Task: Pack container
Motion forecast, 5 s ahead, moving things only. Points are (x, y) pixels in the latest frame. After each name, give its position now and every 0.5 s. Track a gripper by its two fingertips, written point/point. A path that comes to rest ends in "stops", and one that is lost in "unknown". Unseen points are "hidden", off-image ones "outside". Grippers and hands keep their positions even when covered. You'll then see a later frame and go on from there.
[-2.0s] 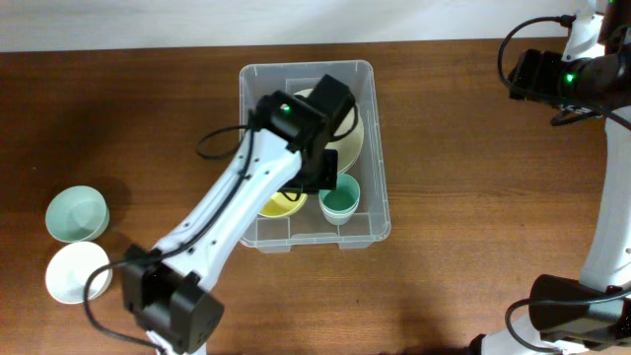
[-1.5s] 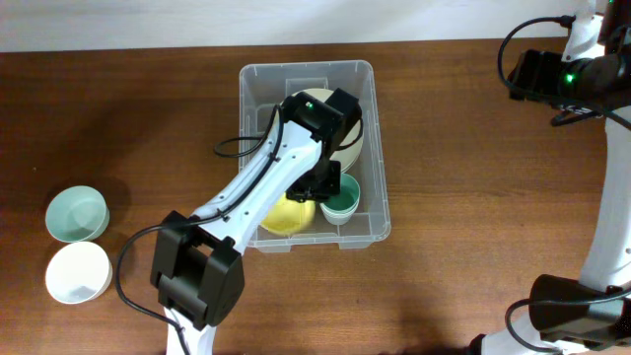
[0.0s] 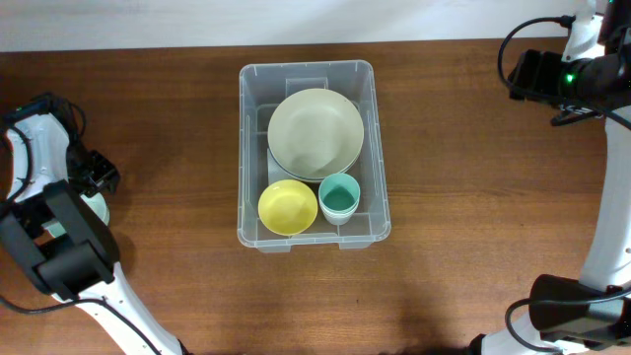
mint green bowl: (78, 216) (78, 219) (72, 211) (137, 155) (225, 152) (279, 173) (282, 195) (285, 201) (287, 206) stops
robot's left gripper: (92, 211)/(114, 194) (103, 205)/(106, 203) (98, 192)/(98, 192) (142, 131)/(142, 131) (282, 141)/(282, 141) (309, 170)/(309, 170) (307, 198)/(307, 198) (261, 161)/(290, 159) (78, 172)/(121, 141) (48, 196)/(90, 158) (49, 196)/(91, 158)
robot's right gripper: (509, 80)/(558, 92) (509, 80)/(558, 92) (509, 80)/(558, 92) (509, 80)/(558, 92) (509, 80)/(558, 92) (509, 80)/(558, 92) (509, 80)/(558, 92) (515, 82)/(551, 90) (446, 104)/(446, 104) (383, 136)/(383, 136) (376, 139)/(379, 138)

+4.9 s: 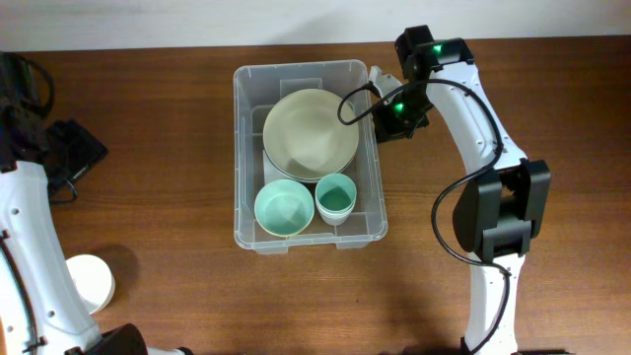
white bowl: (81, 286) (81, 286) (81, 286) (81, 286) (77, 275) (140, 214) (235, 170) (281, 194) (283, 205) stops
robot's left gripper: (49, 196)/(91, 158) (44, 221)/(89, 176) (73, 284)/(103, 240) (94, 290)/(116, 259) (104, 270)/(104, 270) (139, 154)/(139, 154) (280, 156)/(280, 156) (309, 186)/(315, 186) (257, 173)/(284, 169) (255, 141)/(255, 141) (303, 178)/(303, 178)
robot's right gripper: (375, 140)/(376, 139) (435, 120)/(454, 121) (459, 121)/(481, 124) stops

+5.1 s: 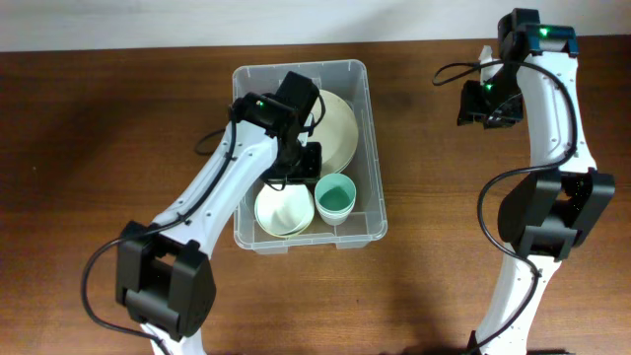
robot's left gripper: (304, 180)/(304, 180) (306, 180)/(306, 180) (304, 188)/(304, 188) (299, 184)/(299, 184) (307, 207)/(307, 207) (304, 209)/(304, 209) (301, 212)/(301, 212) (302, 214)/(302, 214) (299, 208)/(299, 208) (202, 103)/(205, 102) (78, 118)/(127, 91)
robot's right gripper: (459, 122)/(480, 125) (459, 123)/(480, 126) (459, 123)/(480, 126) (459, 123)/(480, 126) (459, 123)/(480, 126) (459, 124)/(481, 127) (459, 124)/(481, 126) (459, 124)/(481, 127) (460, 124)/(480, 126) (453, 64)/(476, 64) (411, 36)/(462, 30)

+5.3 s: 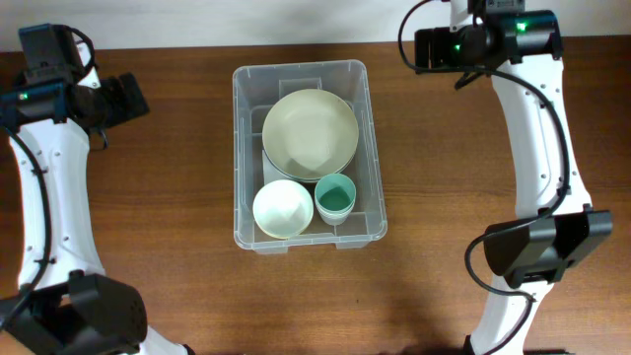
robot's left gripper: (87, 121)/(138, 100) (93, 179)/(149, 158) (98, 228)/(155, 205) (94, 232)/(151, 208) (89, 234)/(146, 209) (77, 237)/(136, 209) stops
robot's right gripper: (417, 55)/(468, 51) (422, 50)/(478, 45) (422, 72)/(478, 67) (457, 98)/(524, 96) (471, 146)/(538, 149) (452, 157)/(507, 165) (453, 160)/(508, 168) (440, 169)/(492, 172) (466, 196)/(527, 192) (460, 217)/(519, 213) (452, 208)/(508, 205)

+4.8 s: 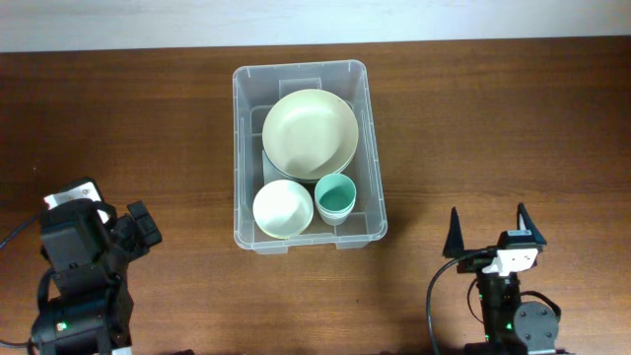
robot's left gripper: (77, 237)/(135, 210) (77, 237)/(135, 210) (77, 237)/(135, 210) (79, 241)/(138, 215) (116, 235)/(179, 226) (148, 226)/(204, 226) stops
robot's right gripper: (455, 208)/(513, 204) (446, 216)/(500, 214) stops

